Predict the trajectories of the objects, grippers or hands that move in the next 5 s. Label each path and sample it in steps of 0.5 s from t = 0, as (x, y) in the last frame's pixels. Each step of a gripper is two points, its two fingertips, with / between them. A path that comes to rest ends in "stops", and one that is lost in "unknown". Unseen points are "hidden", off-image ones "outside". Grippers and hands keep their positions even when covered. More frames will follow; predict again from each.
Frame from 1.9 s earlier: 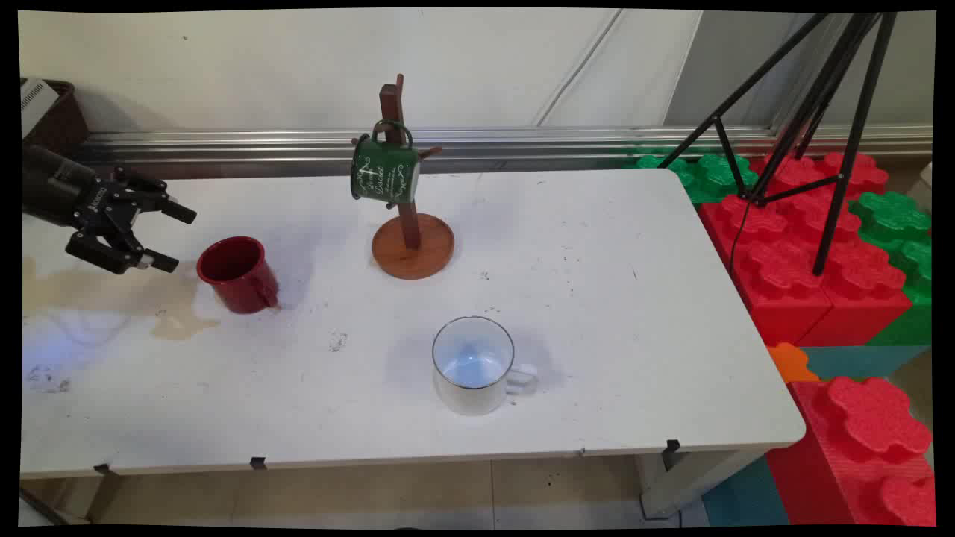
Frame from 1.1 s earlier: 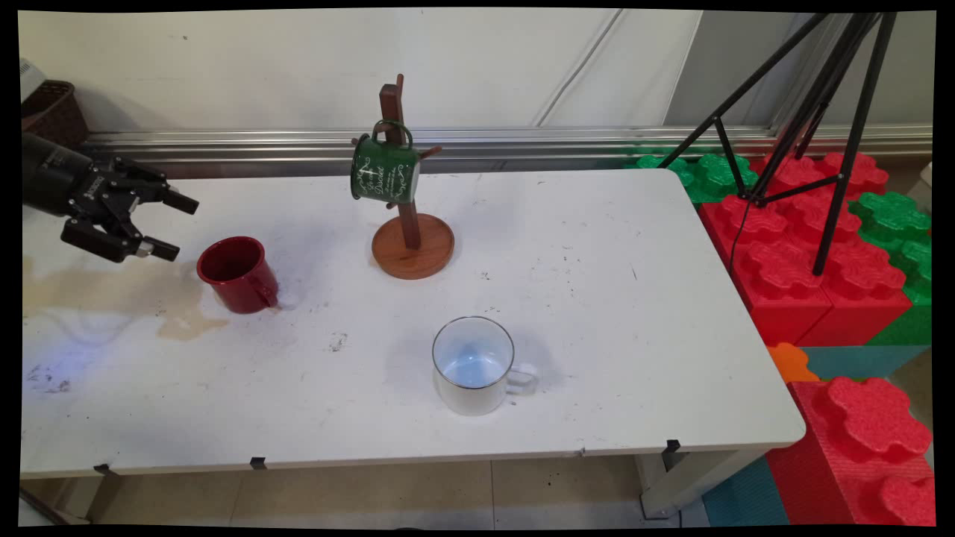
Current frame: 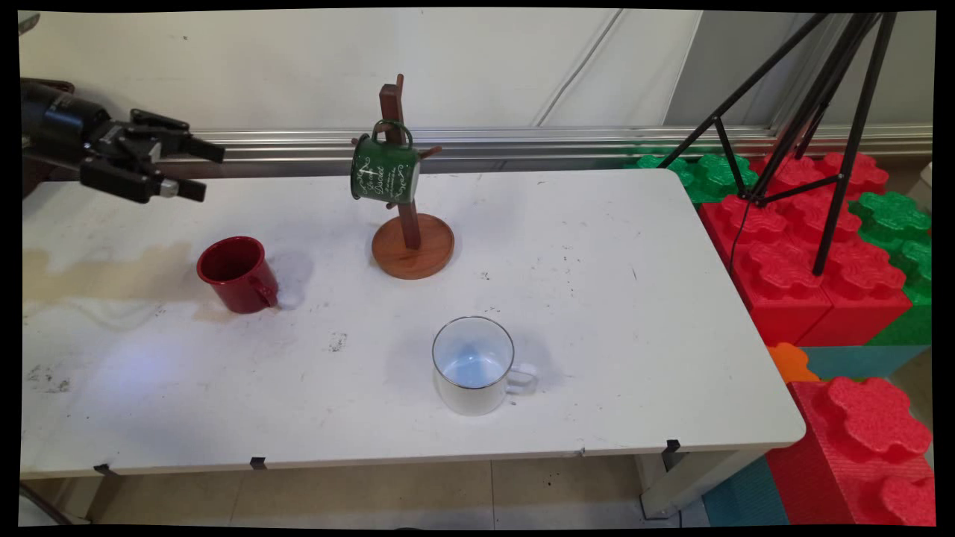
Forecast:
black robot gripper: (203, 192)/(224, 154) (243, 182)/(258, 147) (283, 171)/(292, 140) (314, 174)/(321, 144) (346, 183)/(351, 152) (367, 186)/(372, 154) (374, 192)/(379, 157) (385, 190)/(388, 170) (392, 185)/(392, 177) stops

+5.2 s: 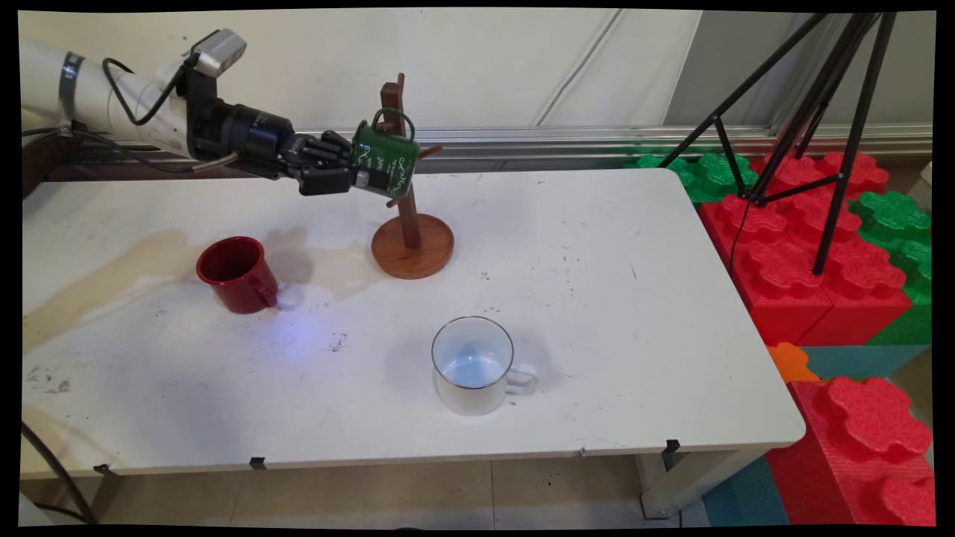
green mug with white print: (384, 158) (371, 172) (345, 186) (310, 203) (281, 205) (267, 197) (260, 189) (254, 188) (251, 192) (245, 202) (243, 213)
black robot gripper: (386, 182)/(388, 173) (373, 195)/(374, 187) (343, 213)/(346, 204) (305, 231)/(308, 223) (277, 233)/(280, 225) (264, 223)/(267, 216) (257, 215)/(260, 210) (251, 212)/(254, 207) (246, 216)/(249, 212) (239, 226)/(242, 221) (236, 237)/(239, 233)

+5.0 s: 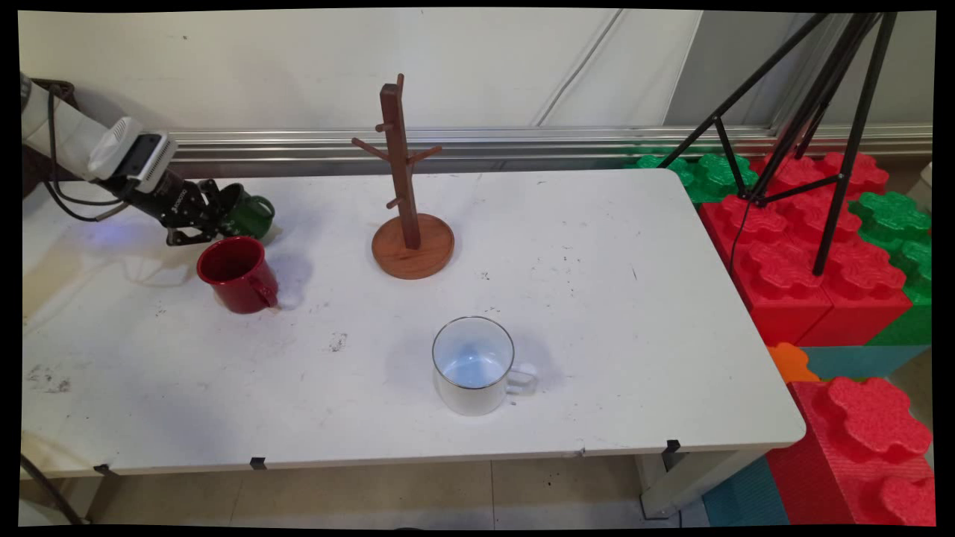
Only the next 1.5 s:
black robot gripper: (236, 237)/(239, 233) (235, 244)/(239, 239) (224, 259)/(247, 233) (216, 270)/(254, 225)

